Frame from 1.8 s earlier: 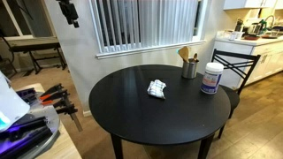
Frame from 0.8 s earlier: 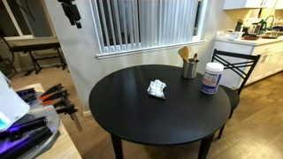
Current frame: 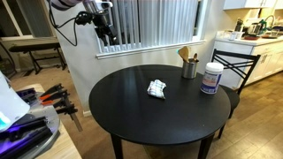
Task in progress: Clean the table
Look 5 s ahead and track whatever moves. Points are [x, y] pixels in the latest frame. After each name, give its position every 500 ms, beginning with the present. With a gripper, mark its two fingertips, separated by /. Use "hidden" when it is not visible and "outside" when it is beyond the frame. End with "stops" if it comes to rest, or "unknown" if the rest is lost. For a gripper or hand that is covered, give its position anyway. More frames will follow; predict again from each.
white checkered cloth: [157, 89] [157, 89] [157, 89] [157, 89] [157, 89] [157, 89] [157, 89] [157, 89] [157, 89] [154, 83] [139, 79]
gripper: [115, 44]/[107, 45] [127, 45]/[117, 47] [128, 44]/[119, 46] [131, 47]/[122, 49] [149, 62]/[139, 63] [153, 75]/[144, 74] [156, 85]/[147, 83] [157, 90]/[150, 88] [155, 91]/[152, 90] [152, 84]/[151, 84] [135, 81]/[134, 81]

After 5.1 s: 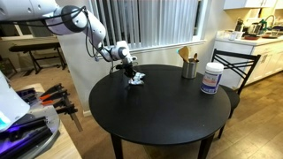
white checkered cloth: [137, 79] [129, 77] [127, 77] [143, 81] [157, 87] [168, 95] [179, 103] [175, 99] [159, 88] [143, 80] [133, 77]
gripper: [133, 81]/[133, 81] [125, 79]/[124, 79] [124, 78]/[124, 78] [141, 80]/[141, 80] [154, 87]/[154, 87] [166, 93]/[165, 93] [178, 104]/[177, 104] [174, 103]/[174, 103] [156, 88]/[155, 87] [139, 82]/[138, 82] [129, 79]/[129, 79]

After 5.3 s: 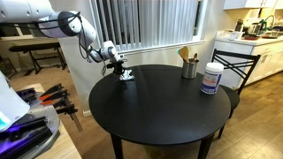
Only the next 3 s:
white checkered cloth: [126, 76] [133, 77] [145, 83] [157, 89] stops
gripper: [123, 78]/[123, 78] [129, 79]/[128, 79] [149, 87]/[148, 87] [155, 92]/[154, 92] [156, 92]/[154, 92] [159, 91]/[153, 91] [160, 88]/[152, 89]

